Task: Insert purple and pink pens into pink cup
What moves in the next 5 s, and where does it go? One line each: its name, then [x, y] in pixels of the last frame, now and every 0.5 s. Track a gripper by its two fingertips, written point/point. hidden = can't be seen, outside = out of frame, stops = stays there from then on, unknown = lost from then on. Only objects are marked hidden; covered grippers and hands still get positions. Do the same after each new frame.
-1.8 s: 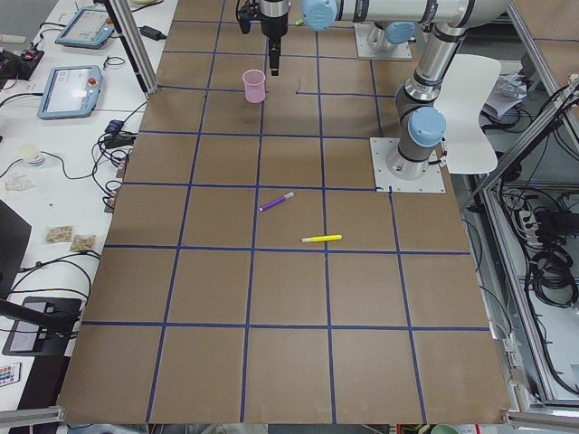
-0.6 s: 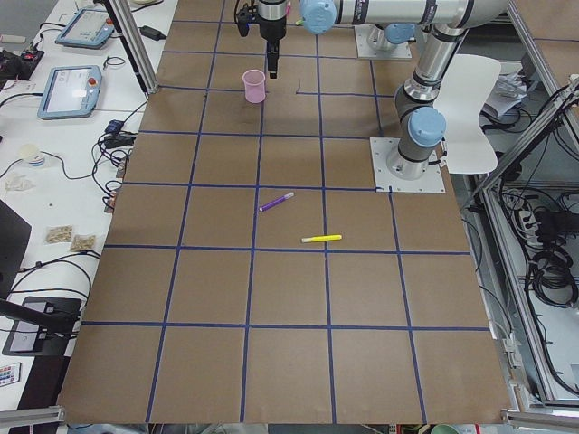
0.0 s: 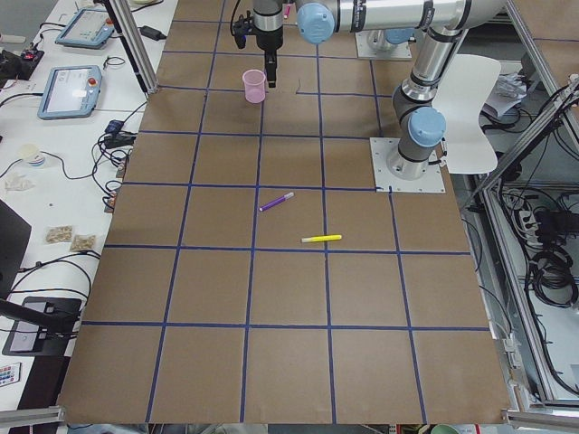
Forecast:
purple pen: [276, 202] [276, 202] [276, 202] [276, 202] [276, 202] [276, 202] [276, 202] [276, 202] [276, 202] [271, 191] [266, 180]
robot's left gripper: [272, 87]/[272, 69] [270, 118]/[264, 97] [271, 156]/[265, 134] [270, 191]/[263, 168] [271, 203]/[263, 180] [275, 210]/[264, 189] [273, 215]/[262, 195] [272, 214]/[263, 199] [270, 210]/[266, 204] [267, 205]/[265, 201] [260, 195]/[257, 192]
robot's right gripper: outside outside outside outside [295, 8]/[279, 4] [292, 14]/[277, 10] [292, 17]/[278, 14] [289, 19]/[281, 17] [286, 17]/[283, 16] [281, 7]/[278, 6] [278, 3]/[275, 2]

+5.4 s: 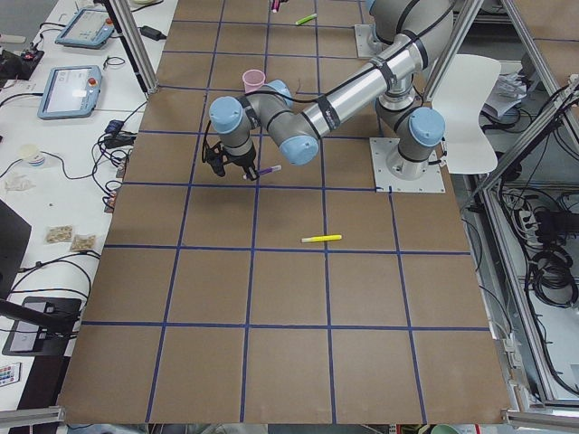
purple pen: [262, 172] [261, 158] [260, 152] [260, 149] [260, 148] [260, 148] [260, 145] [258, 139] [257, 134] [252, 123] [247, 113]
pink pen: [275, 3] [276, 16] [271, 28] hidden hidden hidden hidden hidden hidden hidden hidden
robot's left gripper: [254, 180]/[252, 176] [251, 163]/[249, 159] [251, 157]/[249, 153] [251, 152]/[249, 148] [253, 152]/[251, 148] [252, 153]/[250, 149] [252, 153]/[250, 149] [251, 151]/[249, 147] [248, 139]/[246, 135] [248, 131]/[245, 127] [246, 127]/[243, 124]
robot's right gripper: [276, 12]/[273, 11] [277, 29]/[273, 28] [270, 34]/[266, 33] [267, 46]/[263, 44] [258, 62]/[254, 61] [258, 67]/[252, 66] [252, 48]/[229, 43] [245, 8]/[222, 1] outside outside outside

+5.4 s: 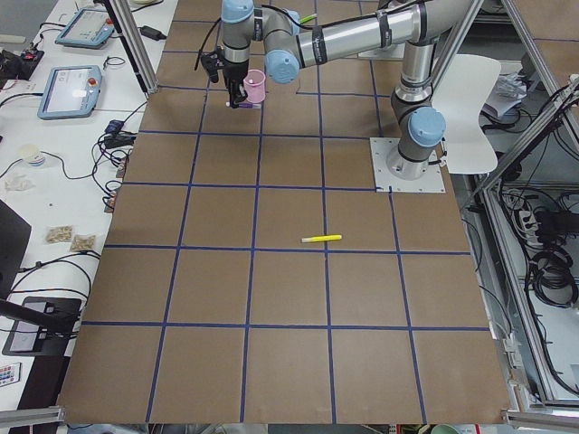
purple pen: [243, 105] [241, 88] [239, 72] [239, 65] [242, 67] [247, 74] [251, 81] [254, 86] stops
robot's left gripper: [235, 109]/[233, 105] [228, 82]/[226, 79] [231, 70]/[229, 67] [231, 62]/[230, 59] [236, 67]/[234, 64] [239, 71]/[238, 67] [242, 71]/[239, 64] [244, 71]/[237, 55] [252, 84]/[246, 67] [272, 91]/[271, 73] [283, 91]/[282, 73]

